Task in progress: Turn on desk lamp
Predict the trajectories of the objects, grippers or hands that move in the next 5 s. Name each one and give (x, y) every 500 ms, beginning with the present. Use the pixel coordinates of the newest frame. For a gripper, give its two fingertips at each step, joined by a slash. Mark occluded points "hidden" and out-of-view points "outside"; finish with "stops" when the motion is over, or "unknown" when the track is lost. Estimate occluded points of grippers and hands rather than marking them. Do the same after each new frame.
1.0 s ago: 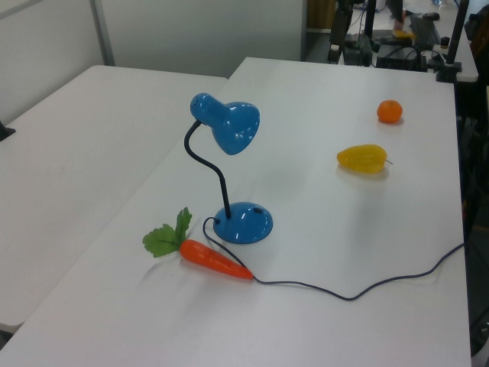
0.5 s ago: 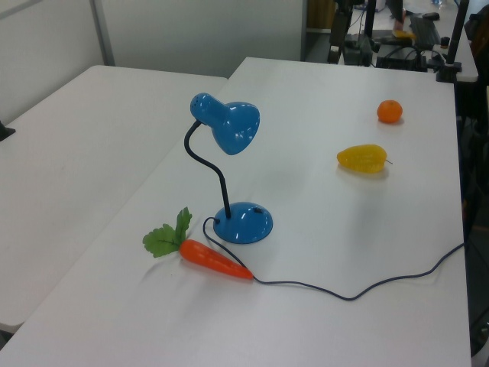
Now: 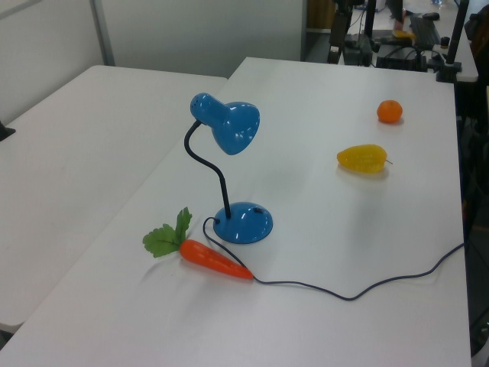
gripper: (339, 52)/(333, 63) (336, 62)/(333, 68) (331, 69)/(331, 69) (330, 80)/(330, 81) (327, 99)/(327, 99) (304, 123)/(304, 123) (285, 142)/(286, 142) (272, 164)/(272, 164) (268, 179)/(268, 179) (262, 192)/(262, 192) (259, 203)/(259, 203)

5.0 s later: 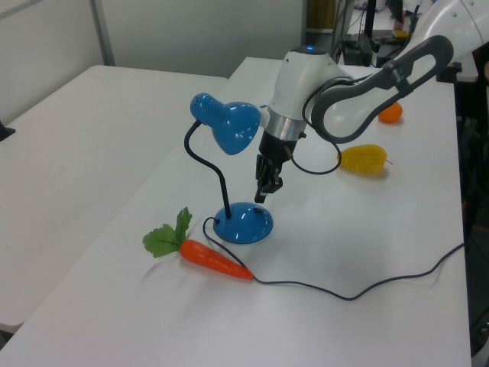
gripper: (259, 202)/(259, 203) (260, 209)/(260, 210) (255, 209)/(255, 209) (255, 209)/(255, 209) (254, 210)/(254, 210) (254, 210)/(254, 210) (258, 206)/(259, 206) (276, 185)/(276, 185) (306, 139)/(308, 142) (334, 94)/(340, 104) (355, 60)/(351, 71)

